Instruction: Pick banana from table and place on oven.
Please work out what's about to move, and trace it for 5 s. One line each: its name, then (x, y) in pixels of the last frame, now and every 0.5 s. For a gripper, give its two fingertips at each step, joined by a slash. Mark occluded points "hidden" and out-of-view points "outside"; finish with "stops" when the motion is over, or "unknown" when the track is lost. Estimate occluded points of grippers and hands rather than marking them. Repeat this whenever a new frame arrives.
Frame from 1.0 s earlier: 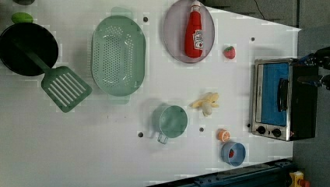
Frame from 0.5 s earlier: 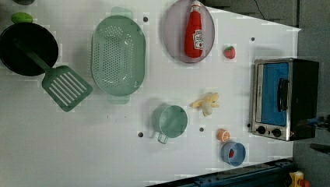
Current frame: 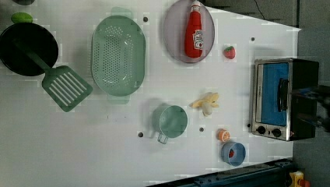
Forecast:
peeled toy banana: (206, 104) (206, 104) (206, 104) (206, 104) (207, 102) (221, 91) (262, 79) (321, 86) hidden (314, 109) (310, 109)
black two-finger gripper: (291, 92)/(298, 116) (235, 98)/(245, 117) (214, 95)/(225, 112) (198, 100)/(210, 115) (197, 99)/(206, 109) (210, 92)/(219, 100) (249, 80)/(260, 90) (312, 83)/(320, 95) outside (309, 103)/(317, 113) (315, 85)/(325, 100)

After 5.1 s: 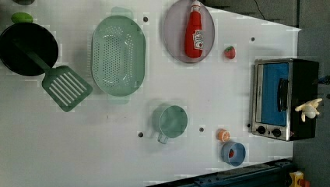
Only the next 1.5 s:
black two-finger gripper: (317, 81)/(327, 97) (321, 74)/(328, 96) (302, 85)/(313, 111) (314, 94)/(327, 117)

